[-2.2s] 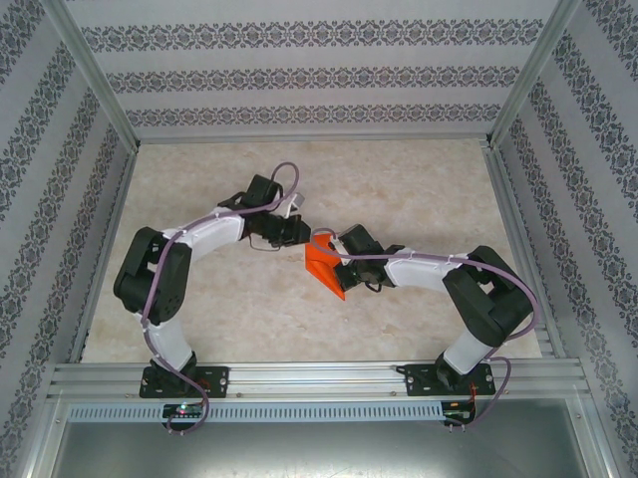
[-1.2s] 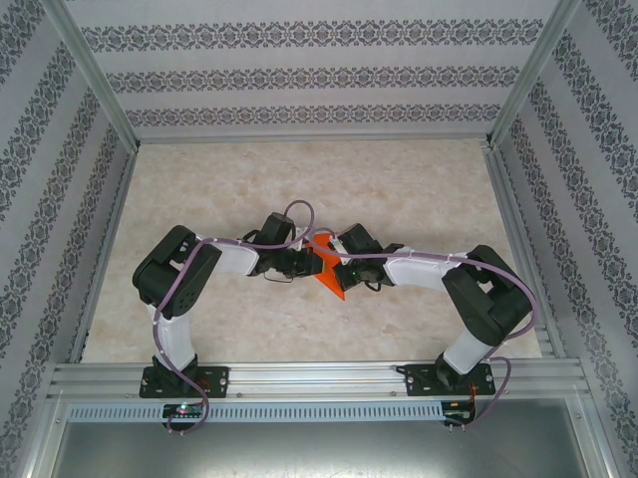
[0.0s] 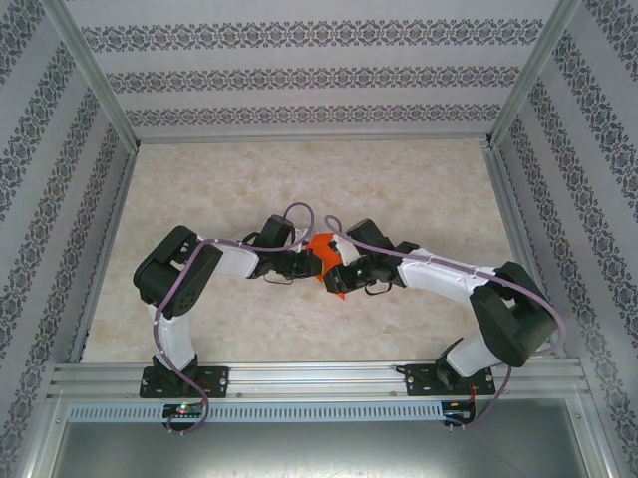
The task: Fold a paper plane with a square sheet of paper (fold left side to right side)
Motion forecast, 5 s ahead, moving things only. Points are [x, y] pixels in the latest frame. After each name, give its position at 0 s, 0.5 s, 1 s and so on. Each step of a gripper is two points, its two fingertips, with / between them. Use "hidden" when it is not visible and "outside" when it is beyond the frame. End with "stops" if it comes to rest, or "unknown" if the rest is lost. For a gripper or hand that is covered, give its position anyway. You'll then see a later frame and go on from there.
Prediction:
robot's left gripper: [323, 272]/[324, 271] [323, 272]/[324, 271] [323, 272]/[324, 271] [323, 272]/[324, 271] [323, 272]/[323, 271] [323, 271]/[323, 271] [323, 271]/[323, 271] [320, 267]/[323, 267] [333, 283]/[334, 283] stops
robot's right gripper: [326, 285]/[332, 284] [325, 295]/[331, 293] [328, 294]/[334, 293] [328, 296]/[334, 295] [331, 297]/[335, 296] [341, 298]/[341, 298] [338, 292]/[338, 292] [342, 295]/[342, 295] stops

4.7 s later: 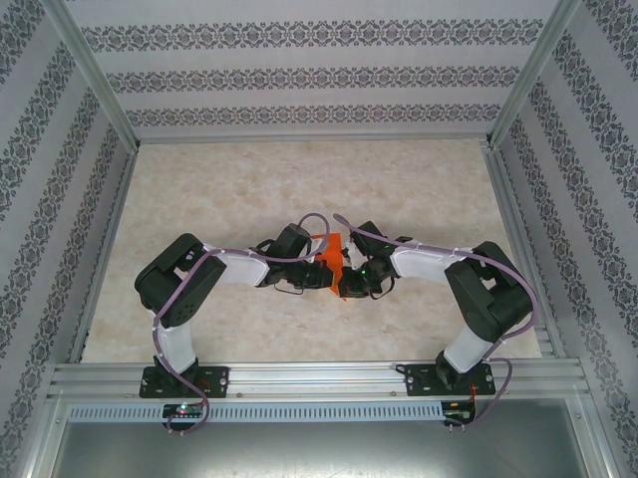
robot's left gripper: [333, 283]/[334, 283] [331, 282]/[332, 282] [319, 271]/[320, 271] [292, 256]/[293, 256] [329, 268]/[329, 268] [327, 270]/[327, 270] [325, 268]/[327, 268] [301, 251]/[314, 249] [297, 269]/[310, 264] [309, 265]/[316, 261] [313, 259]/[319, 256]
robot's right gripper: [343, 295]/[343, 295] [343, 296]/[343, 296] [342, 293]/[342, 293] [342, 293]/[342, 293] [342, 293]/[342, 293] [344, 294]/[344, 294] [355, 299]/[356, 299] [335, 263]/[348, 264] [337, 264]/[337, 264] [339, 265]/[339, 265] [333, 265]/[346, 260]

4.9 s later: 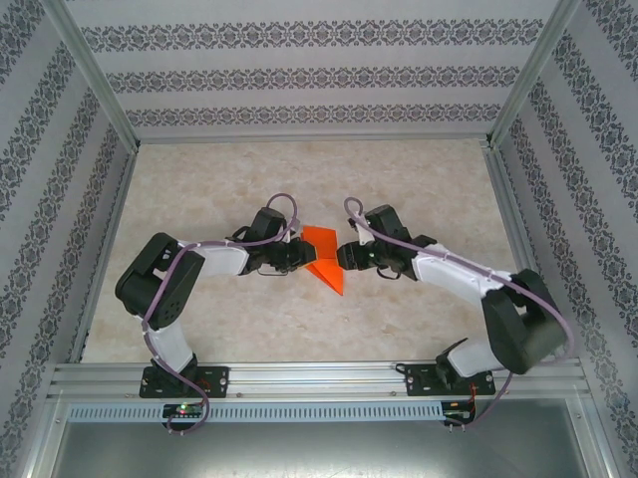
robot's left gripper: [313, 261]/[318, 258] [316, 254]/[320, 251] [318, 251]/[322, 249] [313, 253]/[322, 249] [297, 245]/[309, 237] [295, 255]/[304, 250] [312, 257]/[321, 252] stops
robot's right gripper: [340, 257]/[352, 255] [328, 283]/[342, 276] [329, 281]/[341, 274] [333, 279]/[336, 277] [332, 281]/[334, 280] [329, 280]/[330, 280] [330, 282]/[332, 282] [329, 281]/[332, 281] [327, 281]/[334, 280] [330, 264]/[339, 264] [329, 269]/[331, 269]

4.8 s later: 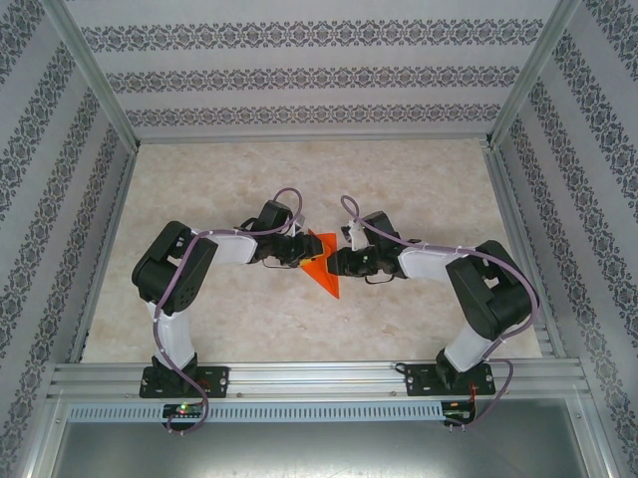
robot's left gripper: [315, 259]/[324, 253] [315, 259]/[324, 253] [315, 259]/[324, 253] [315, 259]/[324, 253] [316, 250]/[324, 246] [329, 250]/[333, 248] [328, 254]/[330, 253] stops
robot's right gripper: [327, 268]/[334, 268] [331, 269]/[331, 269] [335, 269]/[335, 269] [336, 270]/[336, 270] [336, 270]/[336, 270] [336, 270]/[336, 270] [335, 271]/[337, 271] [333, 264]/[339, 264] [322, 283]/[327, 283] [324, 287]/[329, 287] [327, 291]/[331, 291]

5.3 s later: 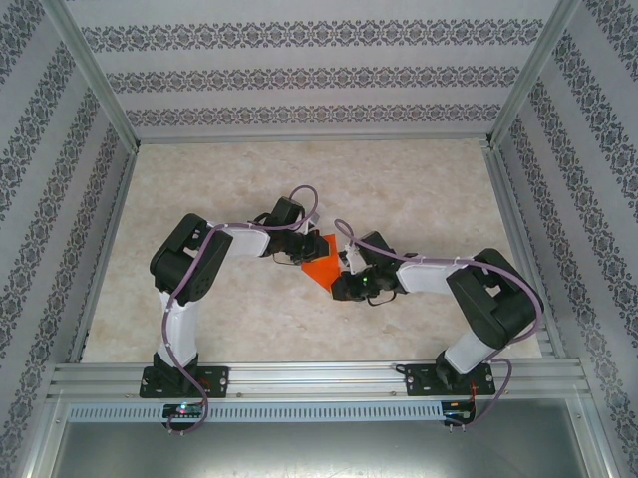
robot's left gripper: [327, 255]/[329, 254] [327, 255]/[329, 255] [327, 255]/[330, 255] [325, 252]/[329, 251] [335, 269]/[336, 269] [333, 271]/[333, 271] [325, 252]/[325, 252] [314, 237]/[314, 236] [295, 221]/[300, 218] [294, 247]/[303, 242] [313, 253]/[322, 248]
robot's right gripper: [332, 297]/[335, 297] [340, 296]/[340, 296] [334, 283]/[334, 283] [336, 284]/[336, 284] [337, 285]/[337, 285] [337, 285]/[337, 285] [337, 285]/[337, 285] [336, 285]/[336, 285] [333, 284]/[337, 284] [343, 245]/[362, 246] [356, 246]/[376, 248]

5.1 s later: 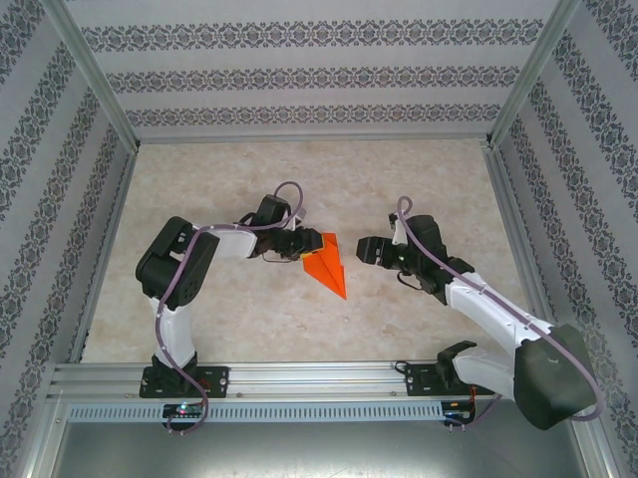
orange folded paper: [325, 261] [326, 258] [322, 226] [320, 205] [322, 208] [329, 213] [345, 214] [354, 225] [352, 240] [350, 255] [350, 261]
robot's left gripper: [315, 251]/[324, 247] [328, 242]/[332, 240] [323, 202]/[323, 202] [318, 183]/[319, 183] [319, 187]/[320, 187] [309, 194]/[320, 188] [237, 207]/[261, 204] [207, 218]/[235, 214] [215, 227]/[243, 222] [268, 248]/[289, 241] [323, 250]/[340, 243]
robot's right gripper: [359, 246]/[378, 249] [369, 245]/[392, 253] [355, 243]/[368, 254] [328, 243]/[335, 253] [329, 235]/[331, 239] [340, 238]/[340, 238] [362, 242]/[362, 242] [367, 241]/[368, 240] [344, 307]/[352, 273] [343, 276]/[373, 258] [369, 247]/[395, 251]

